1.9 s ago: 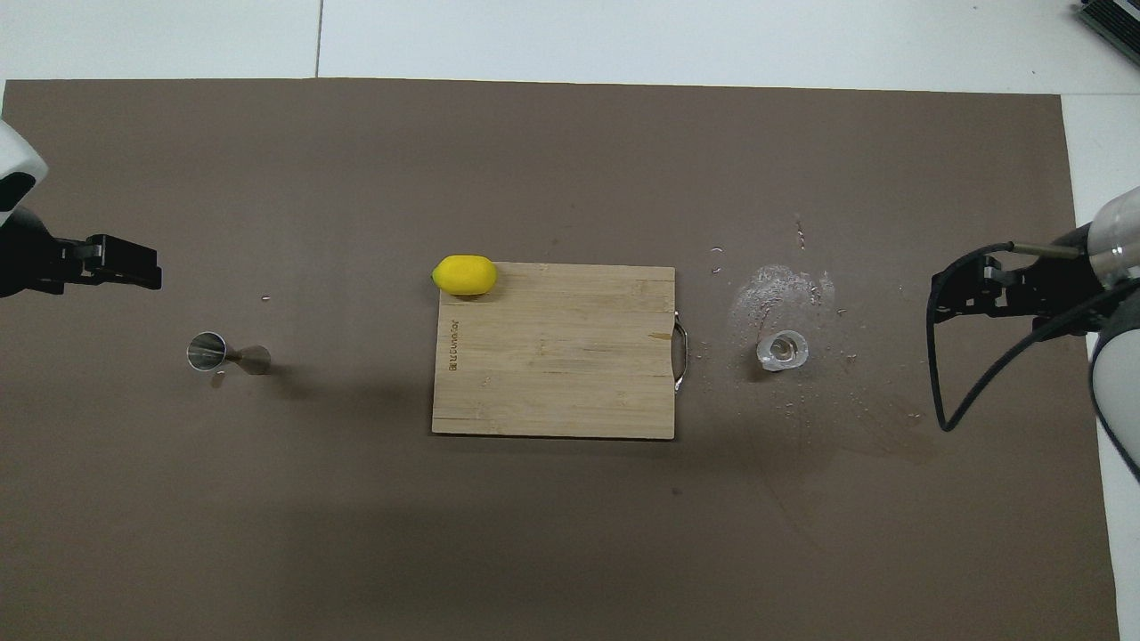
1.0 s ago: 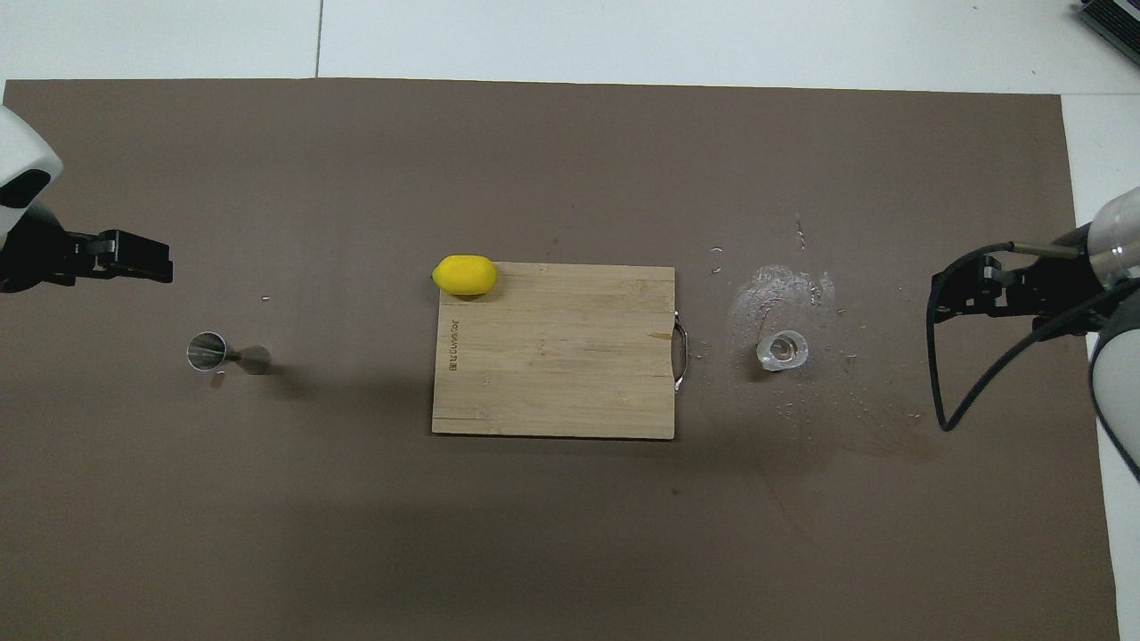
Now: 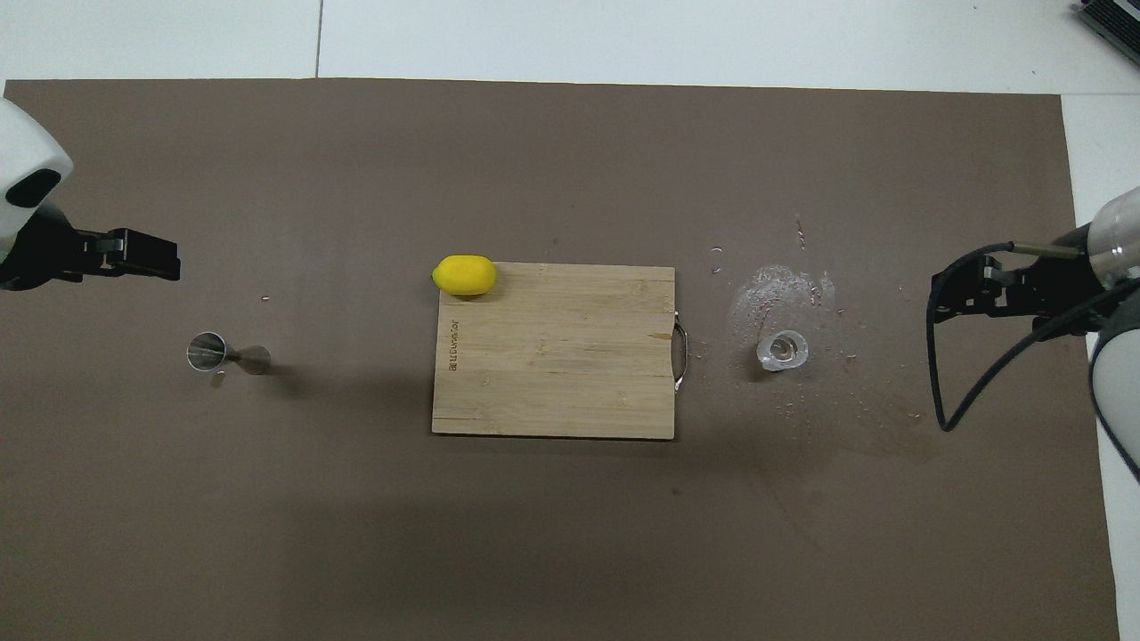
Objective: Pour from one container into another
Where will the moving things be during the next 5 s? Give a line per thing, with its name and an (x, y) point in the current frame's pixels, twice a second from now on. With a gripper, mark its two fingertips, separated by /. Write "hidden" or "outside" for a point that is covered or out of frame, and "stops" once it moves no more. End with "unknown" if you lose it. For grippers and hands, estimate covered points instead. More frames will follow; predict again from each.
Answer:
metal jigger: (208, 353) (208, 353) (208, 353) (208, 353) (208, 353) (208, 353) (208, 353) (208, 353) (215, 351) (278, 347) (413, 347)
robot's left gripper: (169, 268)/(78, 270) (152, 294)/(87, 278) (166, 328)/(139, 289) (145, 375)/(145, 322) (156, 390)/(157, 325) (201, 392)/(202, 326) (204, 387)/(204, 321) (215, 376)/(215, 325) (219, 368)/(218, 331) (267, 355)/(270, 317) (391, 354)/(395, 313)

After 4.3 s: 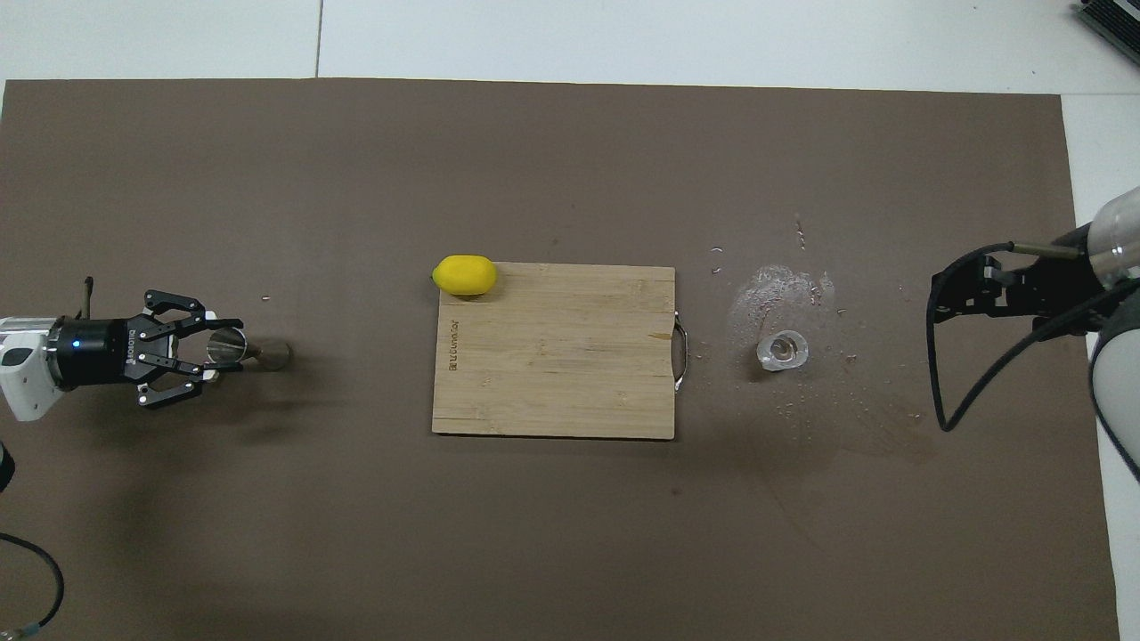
metal jigger: (228, 347) (364, 347) (499, 347) (552, 354) (585, 361) stops
robot's left gripper: (238, 362)/(239, 325) (337, 351)/(342, 311) (503, 359)/(500, 319) (611, 374)/(599, 336) (610, 374)/(599, 337) (604, 391)/(582, 324) (581, 382)/(558, 315) (556, 394)/(533, 326) (535, 425)/(519, 355) (432, 451)/(429, 378) (307, 479)/(319, 404)

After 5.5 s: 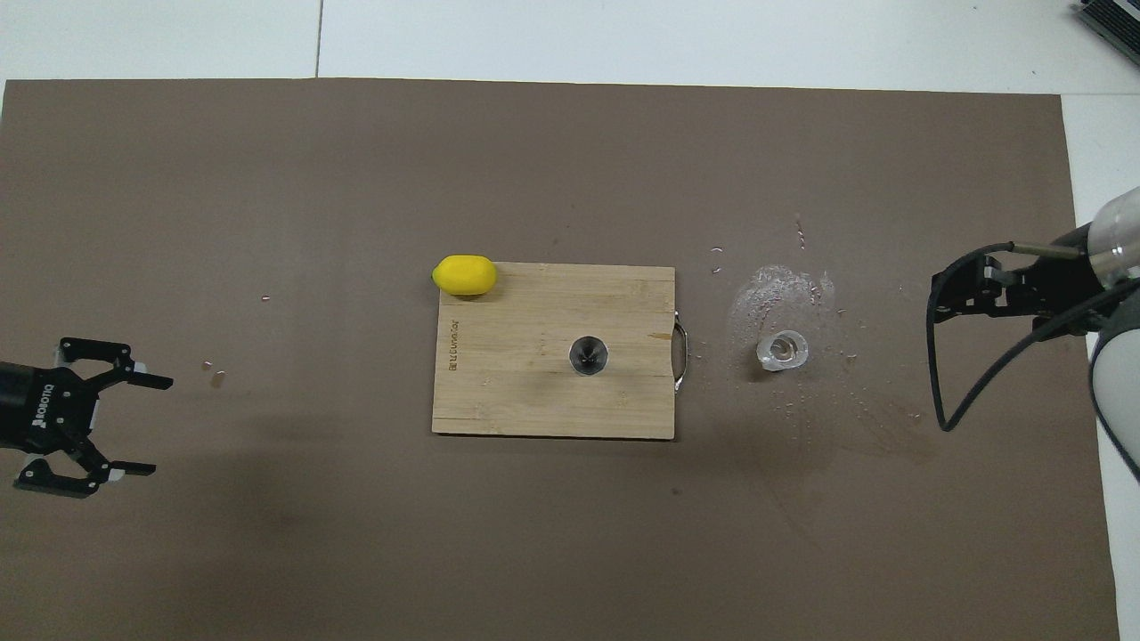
robot's left gripper: (151, 466)/(167, 386) (61, 453)/(49, 384) (104, 428)/(34, 394) (180, 382)/(87, 376) (152, 370)/(58, 372) (143, 359)/(48, 366) (147, 326)/(54, 334) (141, 324)/(50, 334) (139, 324)/(46, 335) (143, 325)/(50, 335) (153, 325)/(61, 333)
robot's right gripper: (1034, 328)/(937, 312) (1034, 328)/(937, 312) (1034, 328)/(937, 312) (1034, 328)/(937, 312) (1034, 328)/(937, 312) (1034, 328)/(937, 312) (1034, 328)/(937, 312) (1034, 329)/(937, 313) (991, 329)/(913, 285) (900, 351)/(865, 283) (848, 347)/(832, 284)

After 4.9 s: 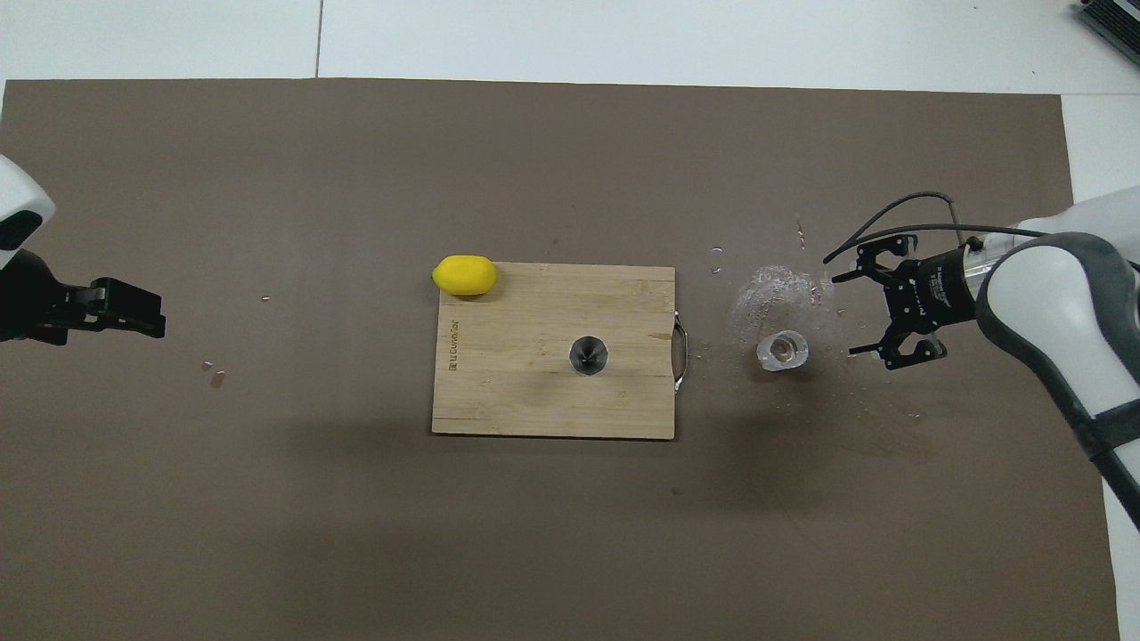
small clear glass: (782, 351) (782, 351) (782, 350) (782, 346) (768, 331) (712, 316) (647, 309) hidden hidden hidden hidden
robot's right gripper: (852, 346)/(836, 282) (826, 356)/(816, 295) (794, 367)/(787, 309) (772, 361)/(767, 324) (766, 351)/(762, 318) (701, 335)/(699, 299) (638, 331)/(637, 293) (625, 336)/(616, 299) (638, 346)/(625, 310) (629, 358)/(613, 322) (633, 356)/(615, 322)

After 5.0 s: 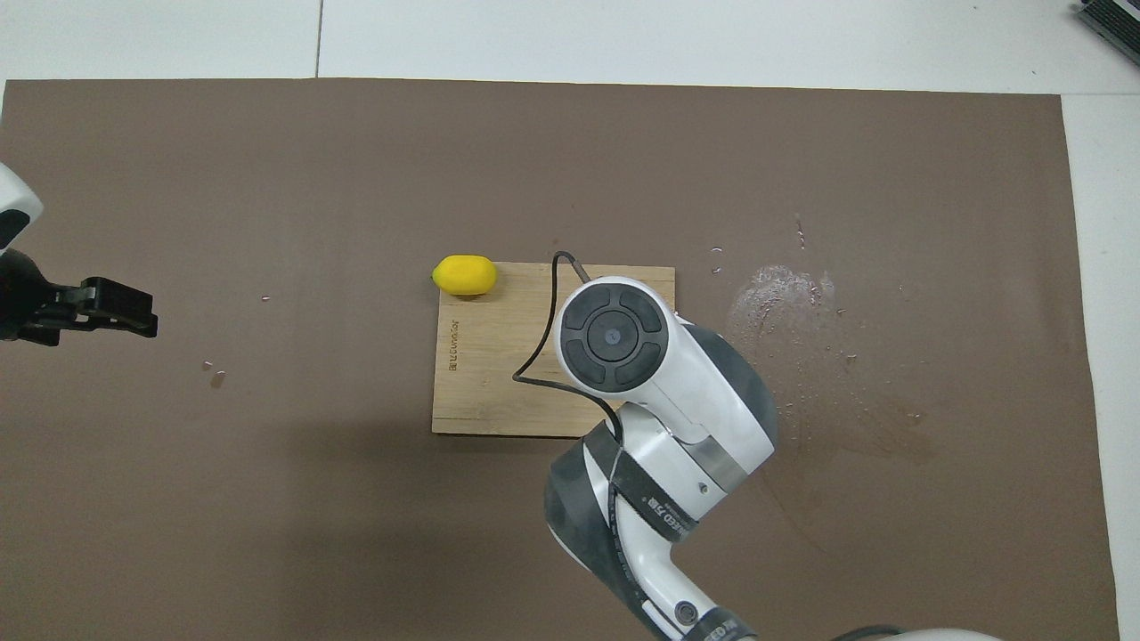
small clear glass: hidden hidden hidden hidden (704, 322) (796, 334) (838, 348) (853, 357) stops
robot's right gripper: (633, 356)/(615, 321) (632, 356)/(614, 321) (631, 360)/(614, 325) (644, 355)/(632, 319) (690, 348)/(680, 312) (796, 353)/(787, 319) (832, 369)/(823, 335) (847, 375)/(838, 342) (869, 389)/(856, 328) (879, 379)/(858, 314) (874, 362)/(814, 326)

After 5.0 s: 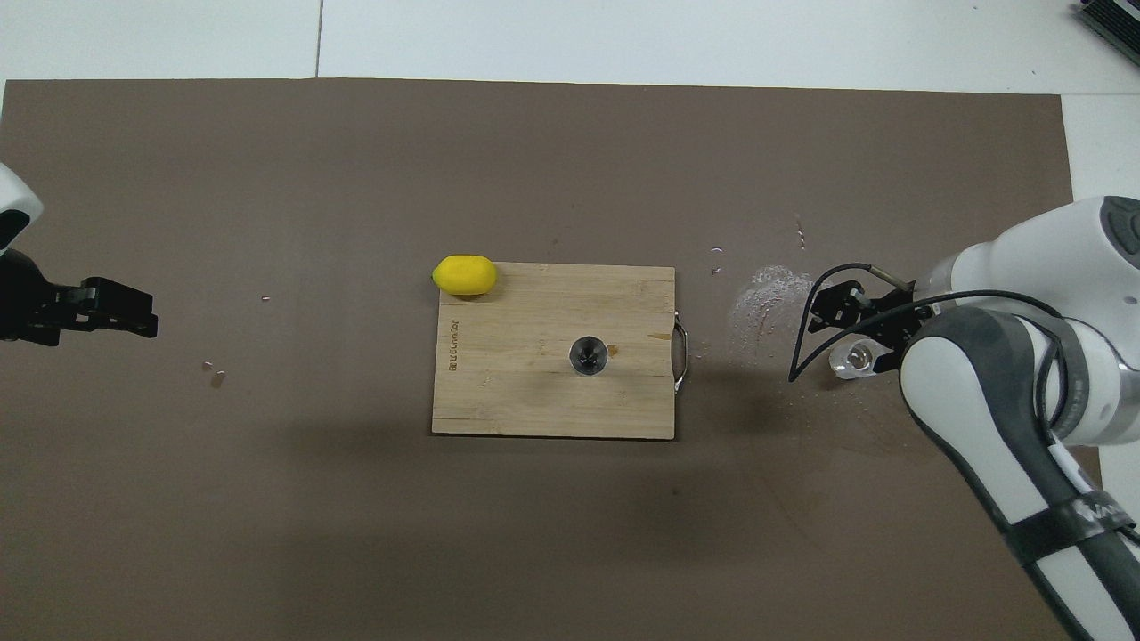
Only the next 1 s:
robot's right gripper: (874, 362)/(814, 325) (939, 321)/(859, 299) (992, 328)/(899, 312)

